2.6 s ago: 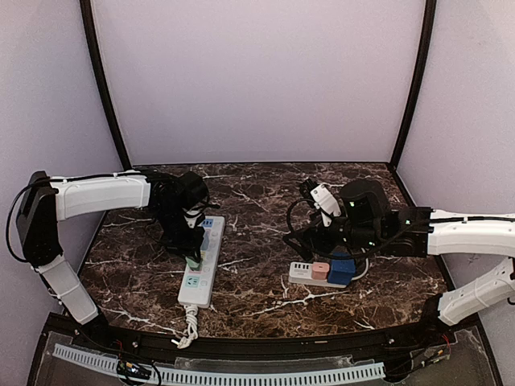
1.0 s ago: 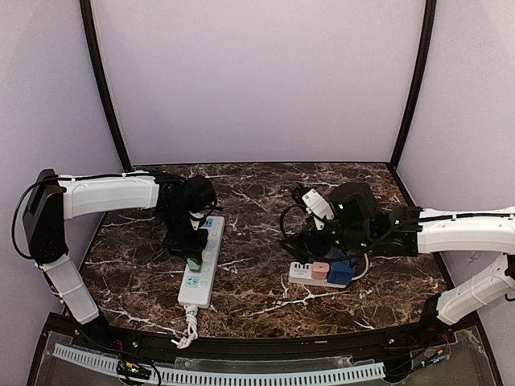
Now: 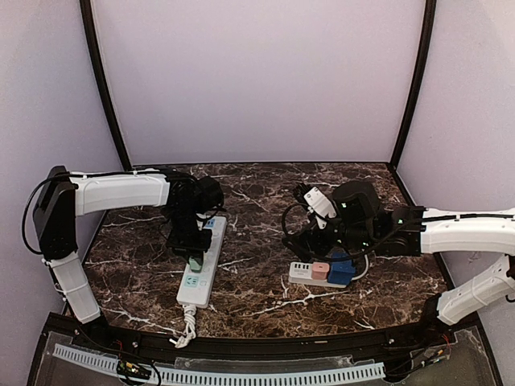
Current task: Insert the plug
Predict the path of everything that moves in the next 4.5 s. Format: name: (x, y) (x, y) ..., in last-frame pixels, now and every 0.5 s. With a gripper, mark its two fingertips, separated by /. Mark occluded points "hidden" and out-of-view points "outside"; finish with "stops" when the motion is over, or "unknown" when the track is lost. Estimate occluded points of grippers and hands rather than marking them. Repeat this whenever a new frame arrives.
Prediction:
robot's left gripper: (192, 262)/(199, 263) (192, 263)/(199, 264) (193, 266)/(200, 267) (193, 267)/(200, 268) (190, 265)/(206, 268) (184, 250)/(210, 254) (168, 218)/(202, 224) (132, 188)/(167, 193) (94, 175)/(127, 179) (85, 185)/(119, 184)
robot's right gripper: (283, 241)/(309, 219) (285, 243)/(310, 220) (286, 243)/(312, 220) (288, 241)/(313, 219) (290, 237)/(317, 215) (290, 236)/(317, 214) (288, 224)/(316, 203) (300, 199)/(331, 180) (373, 162)/(400, 171) (392, 170)/(414, 185)

